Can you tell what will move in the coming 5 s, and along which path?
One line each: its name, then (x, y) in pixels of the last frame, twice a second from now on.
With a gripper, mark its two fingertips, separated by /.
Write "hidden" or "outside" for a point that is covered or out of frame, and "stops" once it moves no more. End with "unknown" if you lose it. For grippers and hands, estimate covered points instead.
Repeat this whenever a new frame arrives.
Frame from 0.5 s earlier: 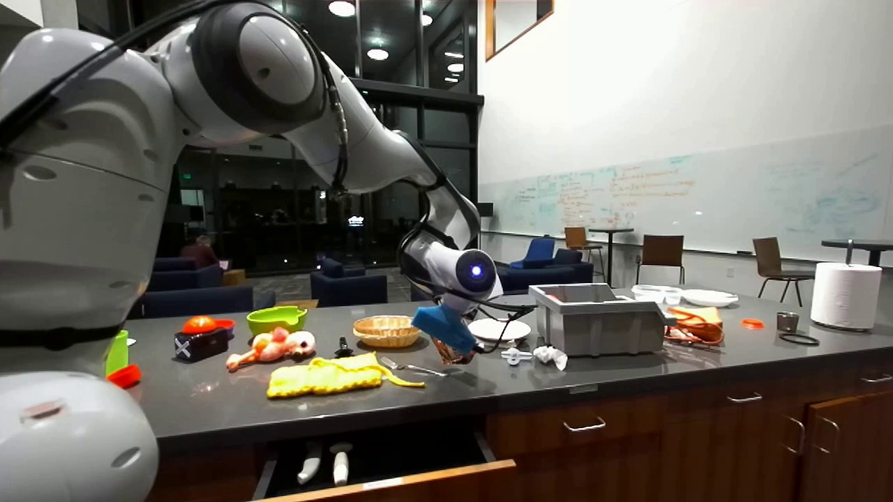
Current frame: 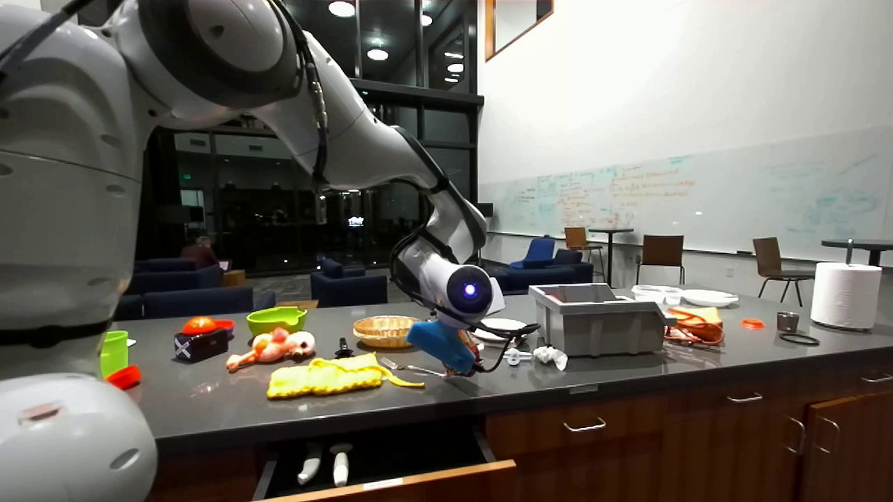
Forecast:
orange and white snack packet: (460, 357) (459, 366) (458, 375) (462, 382) (456, 396) (444, 411) (430, 431) (423, 446) (432, 450) (442, 450) (445, 447)
gripper: (447, 318)/(447, 318) (442, 329)/(442, 329) (441, 335)/(441, 335) (447, 335)/(447, 334) (442, 347)/(442, 347) (428, 360)/(428, 360) (409, 381)/(409, 381) (400, 415)/(400, 415) (402, 439)/(393, 428) (406, 447)/(384, 418) (413, 444)/(387, 411)

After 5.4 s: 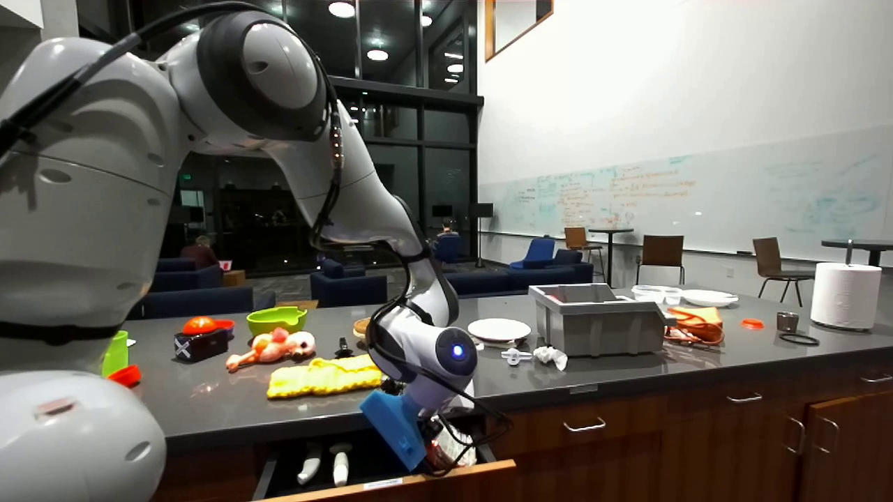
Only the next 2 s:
gripper: (416, 433)/(389, 402) (411, 421)/(383, 391) (401, 405)/(372, 377) (423, 381)/(393, 354) (429, 376)/(397, 351)

